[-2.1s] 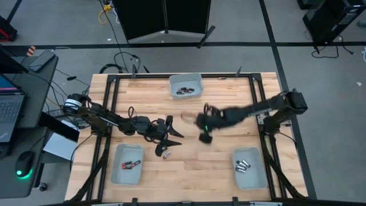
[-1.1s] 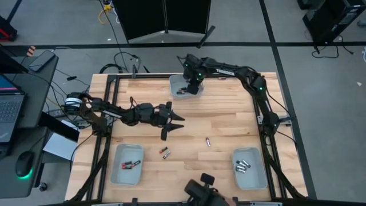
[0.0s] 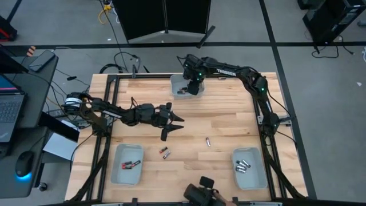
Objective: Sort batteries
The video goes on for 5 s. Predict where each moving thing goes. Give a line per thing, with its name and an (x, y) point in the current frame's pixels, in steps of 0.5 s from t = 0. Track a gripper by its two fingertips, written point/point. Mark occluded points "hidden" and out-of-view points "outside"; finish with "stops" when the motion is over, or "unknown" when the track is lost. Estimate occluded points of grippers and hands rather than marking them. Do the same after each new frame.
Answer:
silver battery: (166, 155) (166, 155) (166, 155) hidden hidden hidden hidden (193, 159) (201, 166) (215, 177) (228, 188)
robot's left gripper: (184, 121)/(184, 127) (177, 129)/(177, 131) (169, 145)/(169, 146) (168, 155)/(169, 160) (166, 154)/(168, 159) (166, 154)/(168, 159) (168, 158)/(168, 159) (183, 158)/(183, 160) (193, 159)/(193, 159) (185, 153)/(185, 153) (184, 154)/(184, 154)
robot's right gripper: (192, 87)/(193, 83) (196, 95)/(196, 94) (201, 115)/(201, 114) (200, 121)/(201, 120) (200, 124)/(200, 124) (200, 125)/(200, 125) (201, 127)/(201, 127) (201, 141)/(201, 140) (203, 145)/(203, 144) (203, 145)/(203, 144) (216, 163)/(216, 162)

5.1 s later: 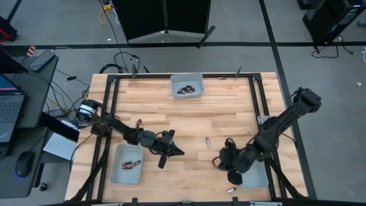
robot's right gripper: (219, 169)/(219, 167) (226, 194)/(225, 191) (232, 193)/(230, 184) (234, 190)/(233, 184) (231, 185)/(230, 183) (224, 184)/(223, 182) (224, 173)/(223, 171) (235, 163)/(235, 161) (247, 161)/(247, 159) (245, 164)/(245, 162) (243, 161)/(244, 159)

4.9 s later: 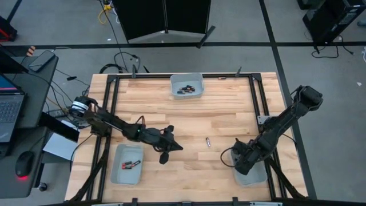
robot's left gripper: (183, 149)/(183, 149) (186, 148)/(186, 149) (184, 143)/(184, 144) (184, 142)/(184, 142) (184, 140)/(184, 140) (184, 138)/(184, 138) (184, 142)/(184, 142) (187, 144)/(187, 144) (178, 136)/(178, 136) (179, 124)/(179, 125) (179, 122)/(179, 123)
robot's right gripper: (242, 163)/(243, 162) (242, 161)/(243, 158) (238, 162)/(240, 159) (246, 159)/(246, 159) (252, 162)/(252, 162) (242, 150)/(242, 149) (228, 145)/(229, 145) (231, 143)/(231, 142) (215, 129)/(215, 128) (210, 100)/(210, 100) (218, 84)/(218, 84)

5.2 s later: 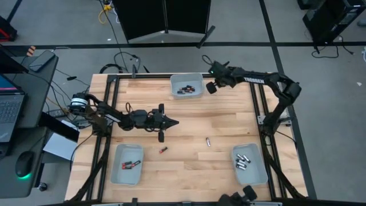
robot's right gripper: (219, 83)/(219, 83) (217, 79)/(217, 79) (218, 78)/(218, 78) (219, 81)/(219, 81) (220, 80)/(220, 80) (222, 77)/(223, 77) (224, 77)/(224, 77) (224, 80)/(224, 80) (221, 81)/(221, 81) (221, 79)/(222, 79) (220, 83)/(220, 83)

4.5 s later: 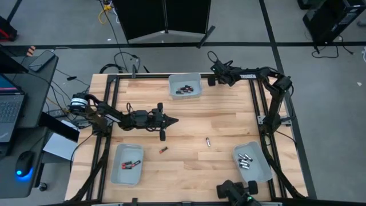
robot's right gripper: (221, 79)/(222, 79) (220, 83)/(220, 83) (221, 80)/(221, 80) (223, 81)/(224, 81) (225, 84)/(226, 83) (227, 93)/(228, 89) (231, 92)/(230, 86) (232, 95)/(230, 90) (232, 95)/(231, 92) (231, 96)/(231, 94) (221, 94)/(221, 92)

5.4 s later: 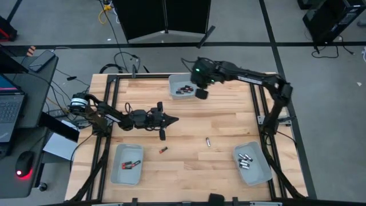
robot's right gripper: (199, 85)/(199, 83) (187, 85)/(188, 84) (189, 86)/(190, 84) (190, 88)/(191, 86) (190, 89)/(192, 88) (188, 87)/(191, 83) (187, 85)/(188, 84) (177, 86)/(177, 86) (175, 92)/(175, 92) (185, 96)/(185, 96) (194, 112)/(194, 112)

